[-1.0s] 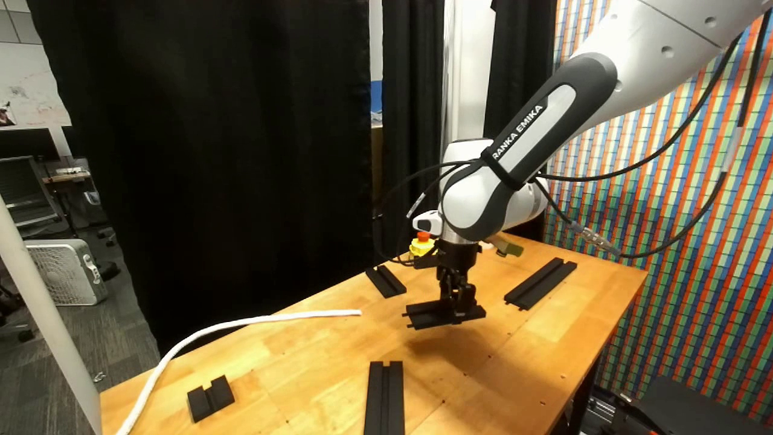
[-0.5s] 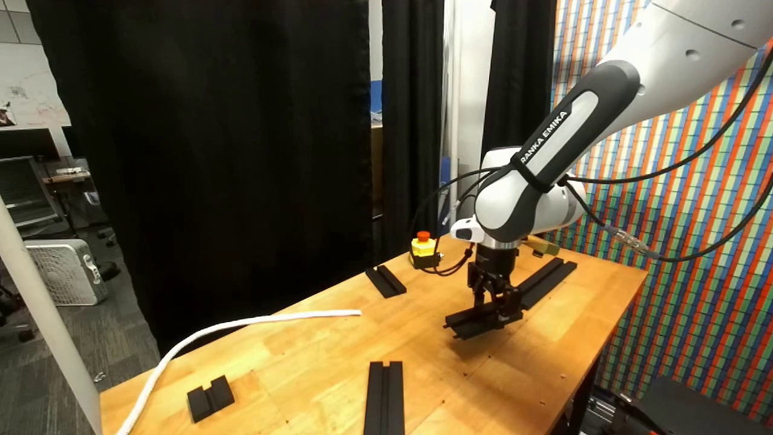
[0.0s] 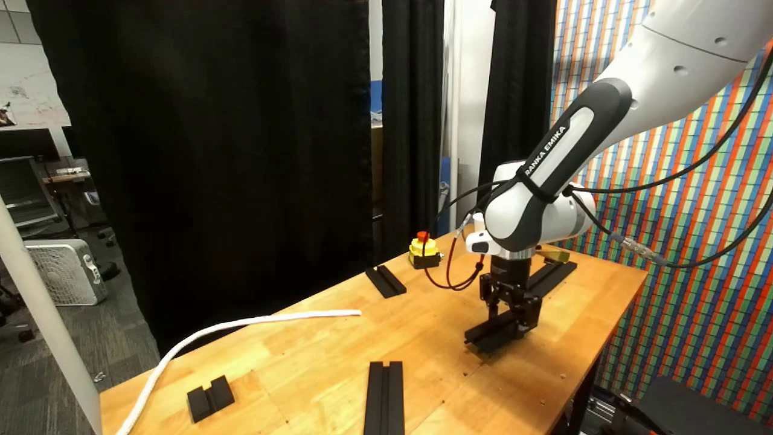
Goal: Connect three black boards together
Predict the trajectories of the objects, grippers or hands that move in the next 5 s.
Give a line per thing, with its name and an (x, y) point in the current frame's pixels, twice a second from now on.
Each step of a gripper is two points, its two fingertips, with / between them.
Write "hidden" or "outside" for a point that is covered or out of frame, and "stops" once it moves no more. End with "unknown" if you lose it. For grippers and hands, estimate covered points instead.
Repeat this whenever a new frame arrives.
medium black grooved board: (499, 330) (500, 330) (498, 322) (500, 317) (499, 316) stops
gripper: (495, 322)/(518, 337) (493, 322)/(518, 335) (491, 314)/(515, 327) (493, 309)/(518, 321) (492, 307)/(516, 319) (492, 307)/(516, 318) (494, 305)/(517, 317) (494, 306)/(517, 318) (495, 305)/(518, 317) (495, 303)/(522, 318) (493, 296)/(522, 313)

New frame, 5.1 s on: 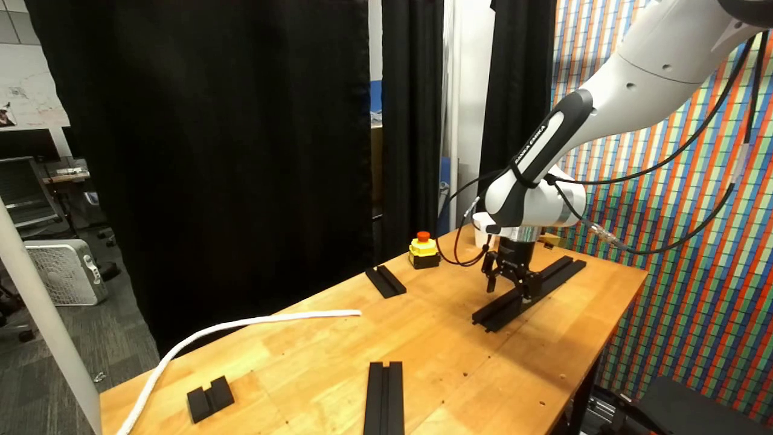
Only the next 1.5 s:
gripper: (492, 293)/(521, 310) (475, 288)/(505, 307) (432, 328)/(472, 349) (396, 351)/(444, 370)

